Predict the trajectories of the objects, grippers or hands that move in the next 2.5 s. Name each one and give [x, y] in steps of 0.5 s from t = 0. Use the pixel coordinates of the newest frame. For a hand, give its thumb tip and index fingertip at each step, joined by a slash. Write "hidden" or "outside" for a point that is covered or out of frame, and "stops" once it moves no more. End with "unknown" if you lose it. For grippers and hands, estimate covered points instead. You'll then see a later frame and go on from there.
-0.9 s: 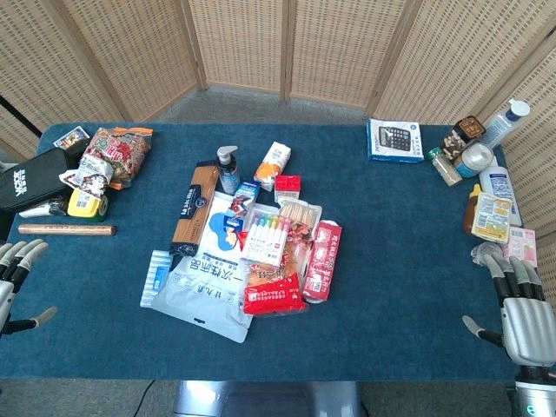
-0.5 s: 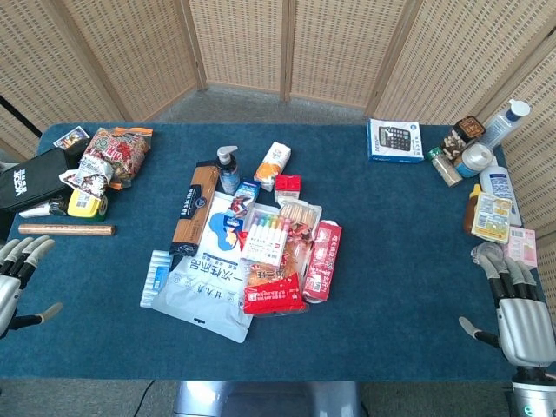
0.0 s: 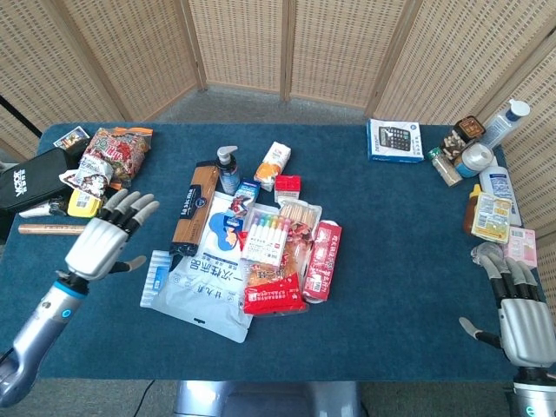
small blue carton: [242, 204] [242, 204] [242, 204] [242, 204] [242, 204] [254, 211]
left robot hand: [144, 258]/[158, 203] [205, 240]/[227, 197] [224, 234]/[246, 196] [239, 230]/[260, 193] [238, 229]/[255, 206] [243, 228]/[258, 208]
right robot hand: [460, 319]/[483, 256] [464, 317]/[489, 255] [468, 316]/[494, 254] stops

